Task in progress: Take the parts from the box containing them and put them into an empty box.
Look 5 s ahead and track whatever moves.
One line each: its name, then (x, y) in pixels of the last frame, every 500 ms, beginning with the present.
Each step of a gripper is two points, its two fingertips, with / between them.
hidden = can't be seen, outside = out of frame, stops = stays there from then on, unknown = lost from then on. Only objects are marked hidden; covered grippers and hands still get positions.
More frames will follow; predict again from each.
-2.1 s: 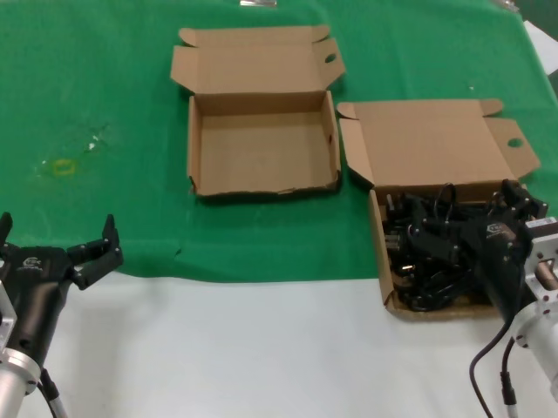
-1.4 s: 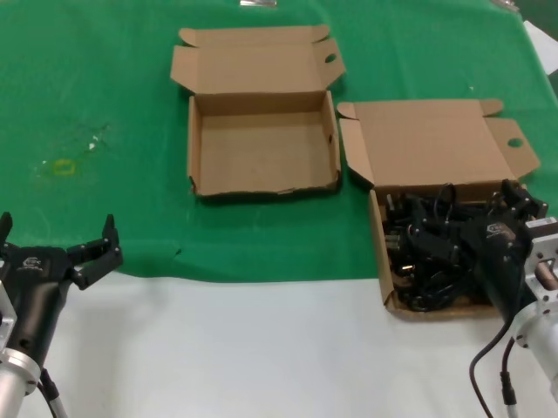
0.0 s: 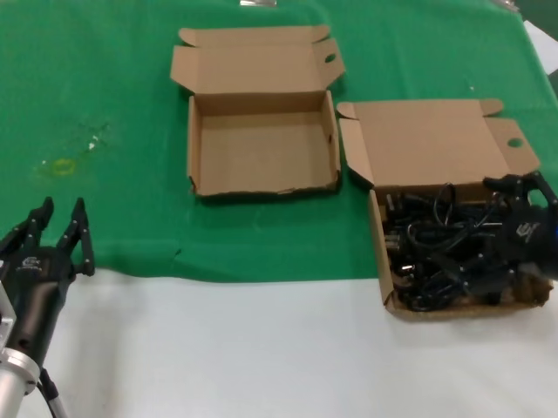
bundled black power cord: (450, 230) (450, 230) (450, 230) (450, 230) (450, 230) (450, 229) (447, 220) (440, 200) (425, 181) (388, 165) (350, 149)
robot's left gripper: (43, 208)/(76, 208) (54, 207)/(66, 206) stops
robot's right gripper: (438, 255)/(487, 182) (485, 288)/(489, 198) (494, 281)/(471, 195) (475, 271)/(450, 192) (470, 265)/(449, 196) (469, 254)/(455, 210) (468, 244)/(463, 224) (458, 206)/(455, 193) (445, 187)/(443, 174) (407, 170)/(404, 157) (360, 152)/(358, 140)

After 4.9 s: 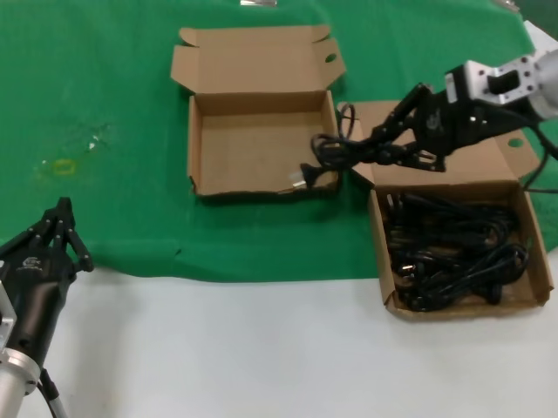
bundled black power cord: (358, 152) (315, 138) (279, 133) (267, 130) (261, 129) (263, 128) (275, 137) (278, 145) stops
robot's left gripper: (57, 206)/(63, 206) (57, 206)/(63, 206) (57, 206)/(63, 206) (57, 206)/(63, 206) (57, 206)/(63, 206) (57, 206)/(63, 206) (57, 206)/(63, 206) (57, 206)/(63, 206) (54, 207)/(66, 206) (42, 209)/(76, 208) (23, 214)/(92, 212)
robot's right gripper: (369, 156)/(367, 143) (325, 142)/(324, 130) (290, 140)/(289, 127) (274, 138)/(274, 126) (267, 139)/(267, 128) (269, 137)/(269, 126) (272, 135)/(273, 119) (275, 139)/(277, 106) (278, 152)/(283, 92) (265, 177)/(281, 105) (259, 198)/(295, 131)

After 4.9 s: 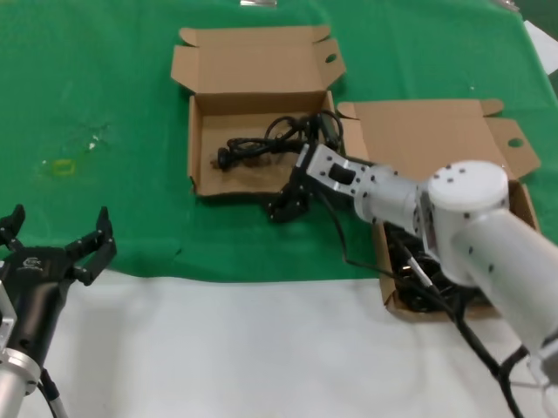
robot's left gripper: (24, 213)/(91, 212) (11, 219)/(101, 216) (4, 222)/(105, 219) stops
robot's right gripper: (258, 195)/(290, 126) (275, 205)/(325, 148) (318, 207)/(383, 165) (382, 206)/(461, 180) (420, 203)/(505, 186) stops

